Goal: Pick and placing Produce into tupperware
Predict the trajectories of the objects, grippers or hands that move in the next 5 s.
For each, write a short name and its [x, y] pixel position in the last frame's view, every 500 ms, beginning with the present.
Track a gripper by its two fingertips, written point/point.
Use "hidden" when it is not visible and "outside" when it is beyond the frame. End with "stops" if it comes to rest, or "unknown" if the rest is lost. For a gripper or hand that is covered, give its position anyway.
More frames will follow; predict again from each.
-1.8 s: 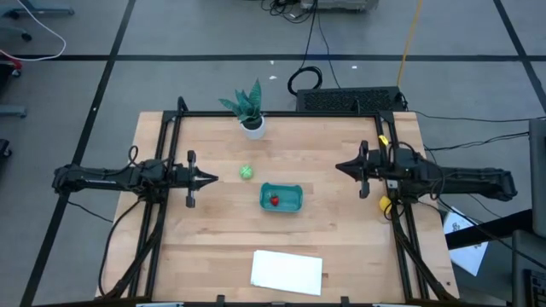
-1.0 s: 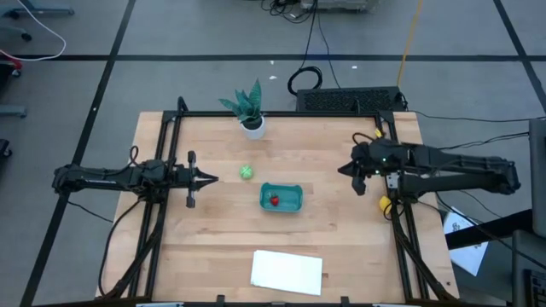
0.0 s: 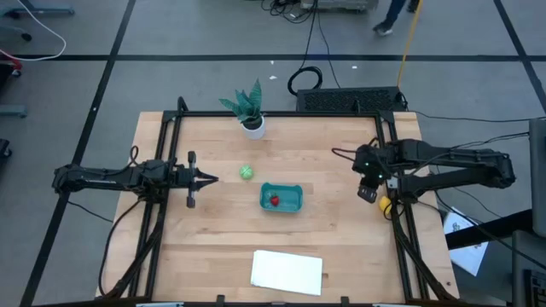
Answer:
robot's right gripper: [359, 188]/[360, 186] [361, 194]/[364, 186] [370, 198]/[376, 189] [377, 201]/[386, 189] [379, 205]/[388, 192] [379, 205]/[387, 192] [375, 208]/[386, 197] [377, 210]/[387, 198] stops

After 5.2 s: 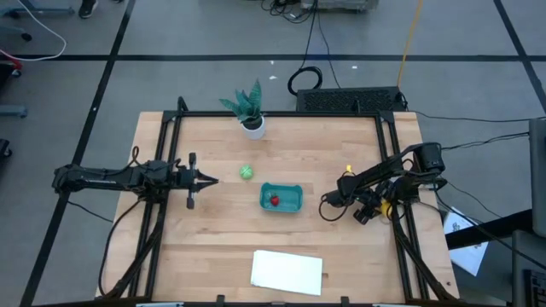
yellow lemon: [386, 206] [386, 208] [380, 207] [371, 203] [353, 193] [338, 187] [320, 181] [305, 176] [302, 166] [299, 156] [296, 145]
robot's right gripper: [382, 211]/[389, 201] [382, 211]/[389, 202] [377, 208]/[383, 200] [368, 206]/[375, 197] [352, 195]/[358, 186] [334, 186]/[340, 177] [310, 181]/[316, 172] [300, 180]/[304, 170] [302, 172]/[305, 161] [300, 161]/[302, 151] [297, 150]/[299, 138]

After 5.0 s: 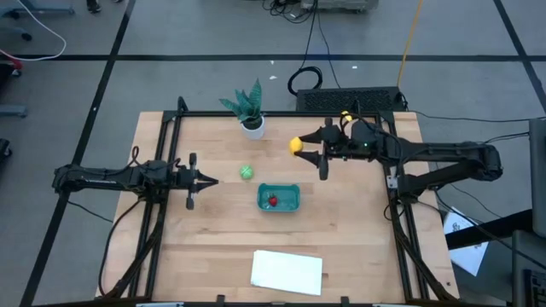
yellow lemon: [296, 145] [292, 148] [288, 152] [284, 156] [286, 159] [283, 158] [284, 167] [286, 178] [286, 180] [284, 184] [283, 189]
robot's right gripper: [297, 150]/[299, 138] [287, 153]/[289, 143] [287, 158]/[288, 147] [283, 161]/[285, 151] [287, 165]/[289, 155] [283, 165]/[285, 155] [284, 174]/[285, 164] [288, 187]/[288, 177] [286, 185]/[285, 175] [285, 192]/[283, 182] [283, 193]/[281, 184]

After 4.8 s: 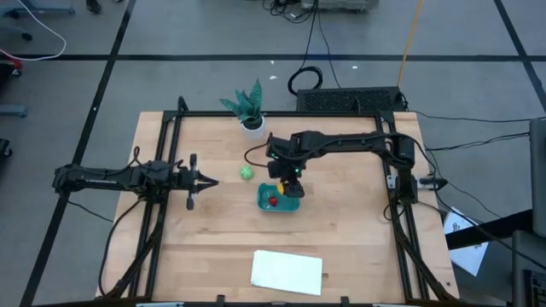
robot's right gripper: [284, 193]/[282, 184] [281, 193]/[279, 184] [286, 199]/[284, 190] [288, 201]/[285, 192] stops

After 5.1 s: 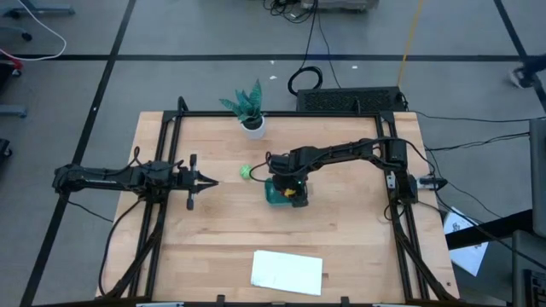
robot's right gripper: [291, 201]/[289, 189] [288, 202]/[288, 189] [288, 202]/[288, 190] [288, 202]/[288, 189] [288, 199]/[288, 186] [288, 196]/[287, 183] [287, 192]/[287, 186] [294, 189]/[294, 189] [299, 179]/[299, 179] [307, 168]/[307, 168] [313, 157]/[313, 157]

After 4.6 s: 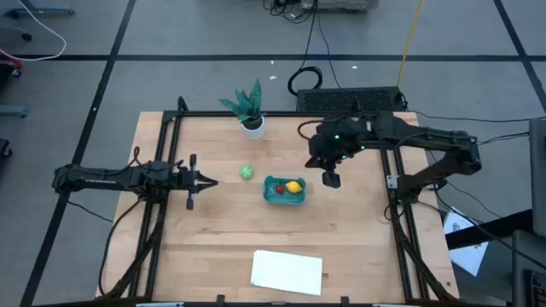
robot's left gripper: [219, 183]/[218, 184] [219, 183]/[218, 184] [219, 183]/[218, 184] [219, 183]/[218, 184] [219, 183]/[218, 184] [219, 183]/[218, 184] [219, 181]/[219, 183] [219, 178]/[219, 179] [218, 171]/[218, 173] [222, 163]/[222, 164] [236, 144]/[236, 145]
robot's right gripper: [308, 166]/[308, 166] [314, 154]/[314, 154] [330, 158]/[330, 158] [343, 159]/[343, 159] [344, 161]/[344, 161] [344, 165]/[344, 165] [345, 164]/[345, 164] [342, 164]/[342, 164] stops

